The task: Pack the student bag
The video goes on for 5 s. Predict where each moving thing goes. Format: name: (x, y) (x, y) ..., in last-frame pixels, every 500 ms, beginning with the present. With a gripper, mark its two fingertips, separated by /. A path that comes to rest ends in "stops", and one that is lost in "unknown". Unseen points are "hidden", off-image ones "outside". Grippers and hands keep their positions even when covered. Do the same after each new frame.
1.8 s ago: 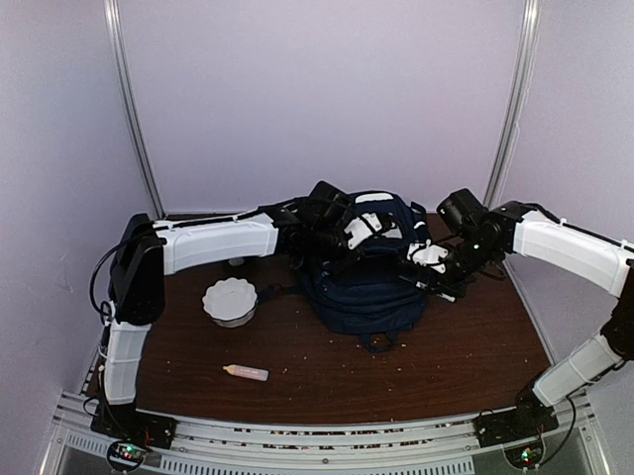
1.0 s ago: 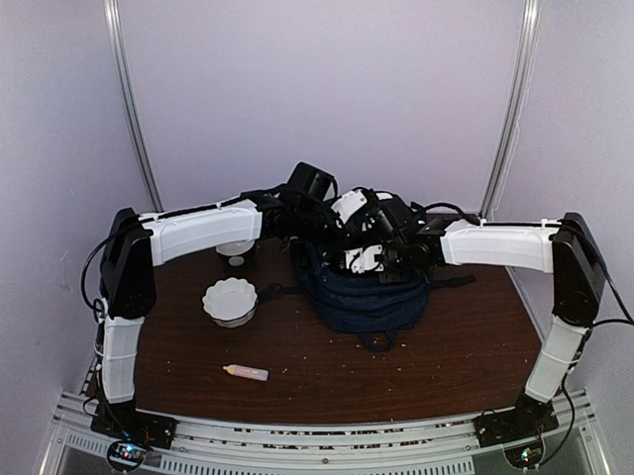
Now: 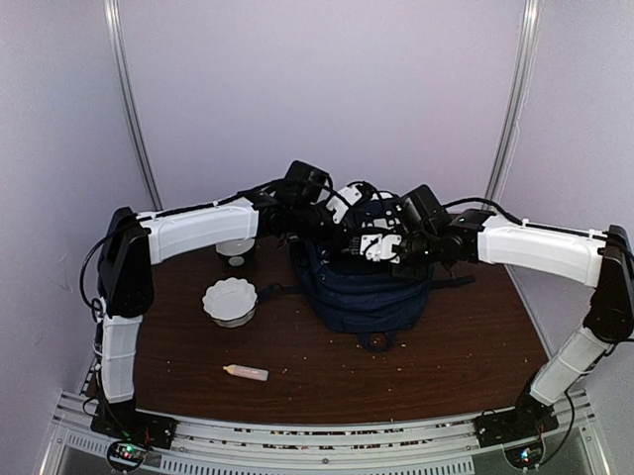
pink highlighter with orange cap: (246, 372) (246, 372) (246, 372) (246, 372) (247, 372) (254, 374) (268, 378) (283, 382) stops
left gripper: (353, 236)/(356, 232) (355, 240)/(361, 232) (271, 271)/(281, 259) (208, 346)/(217, 340) (210, 361)/(219, 355) (218, 361)/(226, 355) (221, 342)/(230, 333) (224, 324)/(234, 310) (215, 314)/(224, 296) (206, 304)/(213, 283) (211, 298)/(219, 276)
right gripper: (363, 264)/(365, 254) (384, 325)/(382, 315) (385, 328)/(383, 318) (352, 331)/(348, 323) (352, 336)/(346, 328) (344, 344)/(339, 336) (322, 363)/(322, 352) (300, 381)/(305, 369) (290, 386)/(295, 374) (280, 390)/(286, 379) (283, 385)/(286, 376)

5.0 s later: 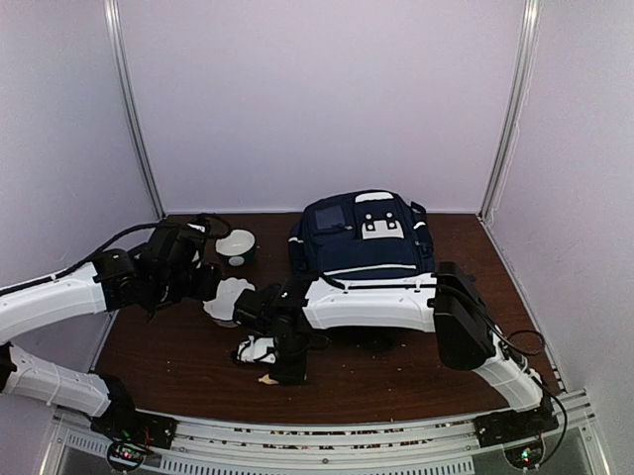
pink highlighter with orange cap: (282, 379) (282, 379) (309, 354) (416, 292) (444, 271) (439, 270) (431, 272) (422, 273) (414, 275) (413, 278) (389, 261)
left gripper: (212, 298)/(220, 275) (214, 291)/(221, 267) (234, 264)/(244, 244) (316, 275)/(327, 262) (356, 286)/(364, 278) (362, 284)/(368, 277) (361, 277)/(365, 272) (360, 269)/(363, 265) (356, 255)/(359, 252) (351, 239)/(354, 235) (351, 234)/(354, 231)
right gripper: (283, 385)/(286, 376) (283, 384)/(286, 375) (312, 360)/(315, 350) (416, 297)/(422, 290) (442, 277)/(450, 270) (438, 277)/(445, 269) (431, 279)/(437, 271) (424, 280)/(429, 272) (418, 281)/(422, 272) (417, 284)/(420, 274) (390, 267)/(393, 258)

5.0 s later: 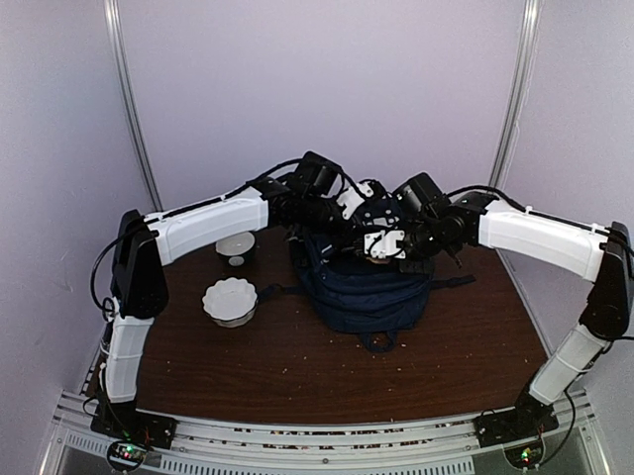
navy backpack: (363, 261) (363, 262) (363, 265) (363, 265) (364, 265) (367, 265) (368, 265) (368, 265) (369, 266) (374, 264) (377, 263)
left gripper: (351, 235)/(354, 231) (351, 234)/(354, 230) (359, 230)/(368, 220) (321, 265)/(334, 253) (308, 296)/(316, 287) (316, 300)/(323, 292) (320, 302)/(326, 296) (322, 302)/(326, 297) (326, 297)/(329, 294) (351, 297)/(354, 293) (364, 305)/(367, 301)
right gripper: (392, 267)/(395, 257) (357, 271)/(359, 262) (358, 276)/(360, 264) (400, 306)/(398, 296) (390, 281)/(383, 274) (370, 274)/(363, 268) (361, 270)/(355, 266) (361, 269)/(355, 266) (357, 262)/(353, 259) (361, 254)/(357, 251) (377, 250)/(372, 246)

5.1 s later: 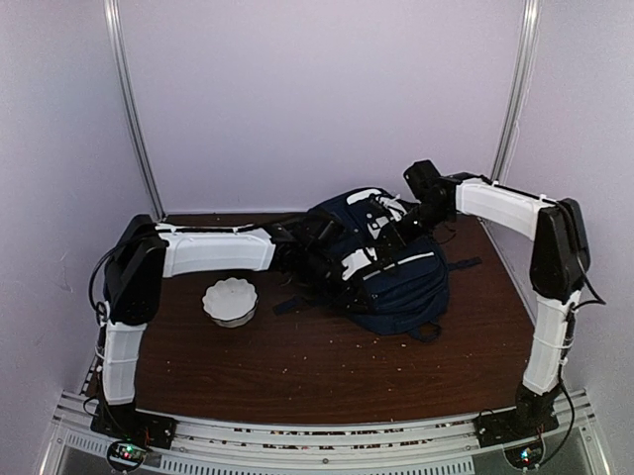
left gripper: (366, 308)/(369, 304) (346, 301)/(355, 293) (327, 292)/(334, 284) (329, 296)/(335, 289) (332, 300)/(337, 294) (342, 301)/(346, 296) (368, 298)/(376, 289) (400, 305)/(408, 292) stops
right gripper: (381, 249)/(376, 244) (392, 270)/(383, 264) (383, 300)/(374, 295) (383, 302)/(376, 298) (385, 304)/(380, 300) (394, 303)/(389, 300) (406, 299)/(401, 296) (417, 296)/(412, 293) (419, 298)/(413, 294) stops

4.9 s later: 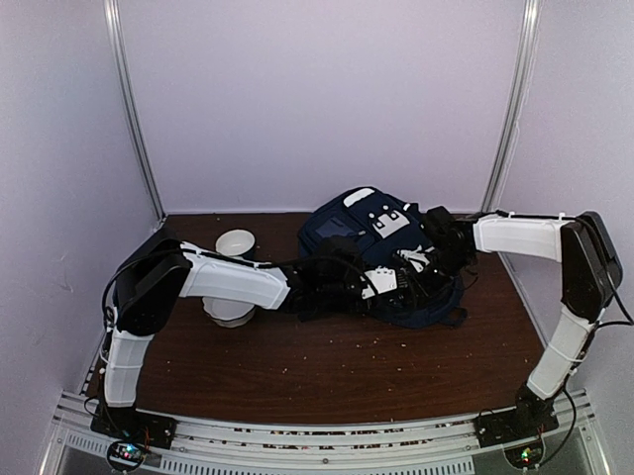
left gripper: (399, 304)/(407, 293) (409, 301)/(416, 291) (414, 302)/(419, 295) (417, 298)/(420, 295) (414, 290)/(417, 286) (389, 295)/(395, 287) (393, 299)/(399, 291) (388, 306)/(393, 299) (378, 311)/(383, 305) (373, 314)/(377, 310) (372, 316)/(376, 311)
right gripper: (417, 302)/(411, 298) (420, 298)/(415, 294) (421, 298)/(416, 294) (427, 294)/(422, 290) (424, 283)/(418, 277) (410, 282)/(405, 277) (410, 282)/(405, 277) (409, 283)/(404, 278) (405, 285)/(400, 280) (401, 290)/(396, 285) (400, 293)/(395, 288)

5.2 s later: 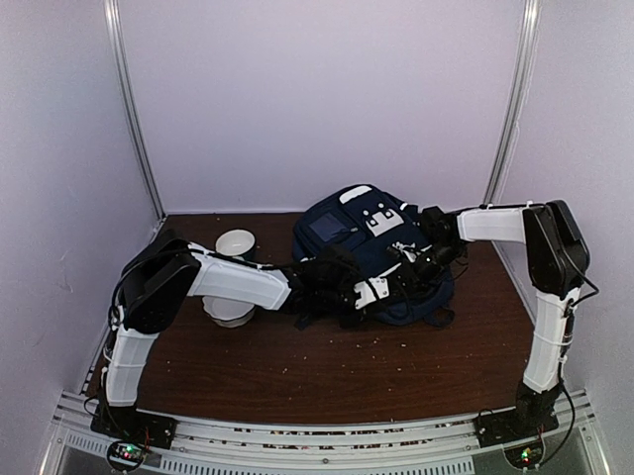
navy backpack: (371, 255) (371, 257) (368, 262) (368, 263) (368, 263) (368, 263) (368, 263) (367, 264) (363, 267) (355, 269) (351, 270)
left gripper: (372, 316)/(376, 311) (373, 320)/(377, 315) (361, 323)/(367, 316) (367, 304)/(376, 292) (390, 301)/(398, 292) (390, 299)/(397, 291) (385, 302)/(389, 297) (381, 303)/(385, 298) (361, 302)/(366, 296) (334, 302)/(341, 294) (374, 302)/(383, 292)
right gripper: (400, 294)/(395, 289) (406, 291)/(402, 287) (409, 290)/(405, 287) (409, 292)/(405, 289) (409, 291)/(405, 288) (409, 291)/(405, 288) (410, 290)/(406, 287) (417, 289)/(413, 286) (428, 285)/(424, 282) (410, 292)/(406, 289) (408, 294)/(402, 289)

